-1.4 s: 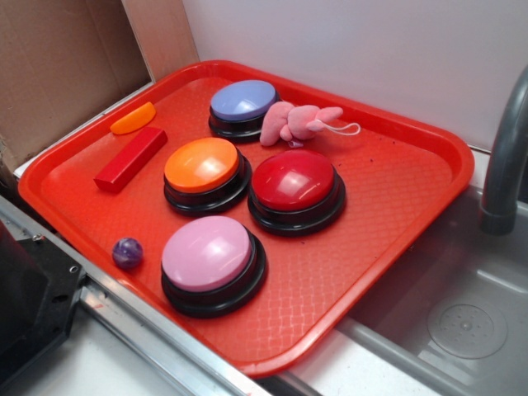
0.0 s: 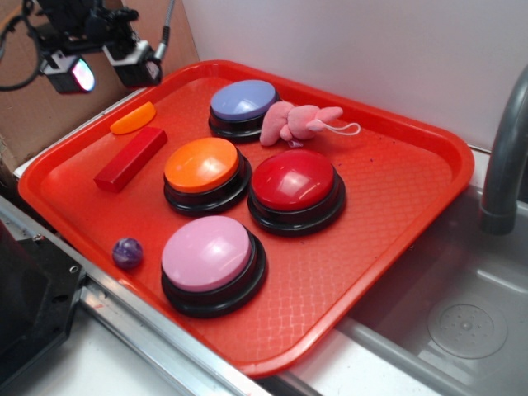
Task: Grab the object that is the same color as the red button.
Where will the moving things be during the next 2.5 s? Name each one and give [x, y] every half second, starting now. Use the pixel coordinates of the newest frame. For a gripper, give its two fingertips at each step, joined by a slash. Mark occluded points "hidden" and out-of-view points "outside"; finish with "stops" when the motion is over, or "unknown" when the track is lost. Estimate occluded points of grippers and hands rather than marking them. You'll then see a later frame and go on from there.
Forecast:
red rectangular block: [131, 159] [131, 159] [131, 159] [130, 160] [127, 164] [110, 106]
robot's right gripper: [92, 89]/[146, 83] [114, 121]/[162, 112] [118, 142]/[166, 135] [123, 152]/[171, 146] [128, 147]/[164, 143] [107, 77]/[147, 75]

